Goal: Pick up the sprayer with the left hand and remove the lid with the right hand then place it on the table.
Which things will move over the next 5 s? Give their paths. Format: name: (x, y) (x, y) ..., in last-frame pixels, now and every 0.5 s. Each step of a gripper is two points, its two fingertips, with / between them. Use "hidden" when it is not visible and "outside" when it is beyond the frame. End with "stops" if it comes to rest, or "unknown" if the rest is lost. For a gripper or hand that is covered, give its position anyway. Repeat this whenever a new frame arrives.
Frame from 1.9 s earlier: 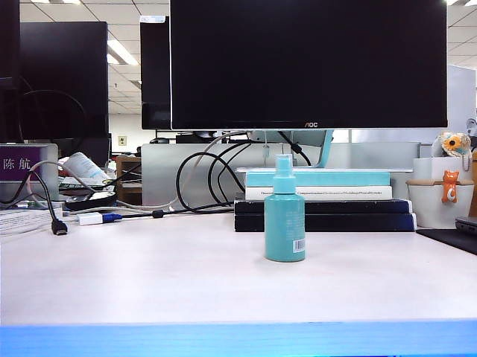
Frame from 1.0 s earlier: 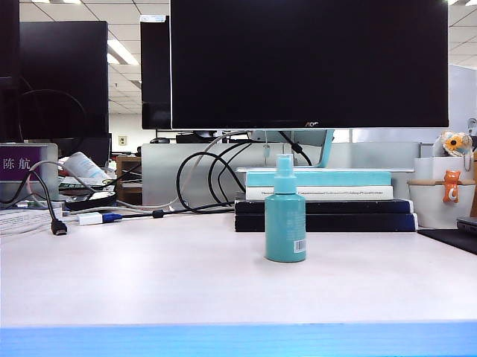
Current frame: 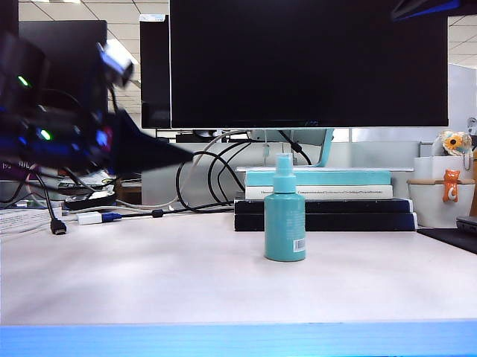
teal spray bottle: (285, 213) (285, 213) (297, 213) (298, 213) (302, 127) (325, 74) (351, 49) (364, 42) (364, 68) (369, 95) (268, 131)
clear plastic lid: (284, 165) (284, 165) (296, 164) (297, 164) (295, 75) (314, 17) hidden hidden (338, 22) (346, 11) (357, 34)
left gripper: (194, 155)/(186, 158) (227, 176)/(221, 181) (297, 205)/(277, 205) (327, 230)/(301, 222) (331, 135)/(306, 152) (355, 61)/(322, 115) (382, 20)/(342, 99) (396, 11)/(353, 90) (395, 45)/(356, 106) (397, 66)/(354, 134) (292, 132)/(261, 154)
right gripper: (392, 17)/(425, 13) (398, 37)/(423, 55) (395, 36)/(418, 57) (394, 36)/(417, 58) (384, 18)/(399, 50) (355, 5)/(364, 26) (333, 0)/(342, 5) (333, 0)/(341, 0) (332, 15)/(341, 22) (338, 5)/(342, 17) (350, 29)/(354, 41)

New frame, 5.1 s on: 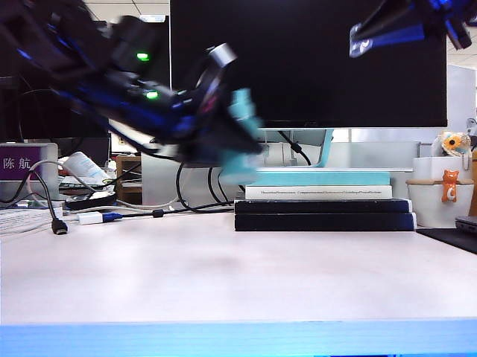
teal spray bottle: (241, 140) (210, 167) (194, 198) (192, 210) stops
clear plastic lid: (360, 41) (348, 152) (342, 223) (342, 231) (336, 242) (323, 243) (318, 243) (325, 243) stops
left gripper: (264, 149)/(237, 158) (237, 182)/(217, 186) (222, 213)/(204, 212) (220, 224)/(202, 220) (225, 230)/(186, 225) (213, 181)/(156, 183) (157, 65)/(105, 84) outside outside outside outside
right gripper: (353, 36)/(357, 48) (338, 146)/(346, 154) (332, 222)/(348, 227) (332, 232)/(350, 237) (321, 236)/(347, 245) (310, 227)/(352, 238) (320, 110)/(365, 128) outside outside outside outside

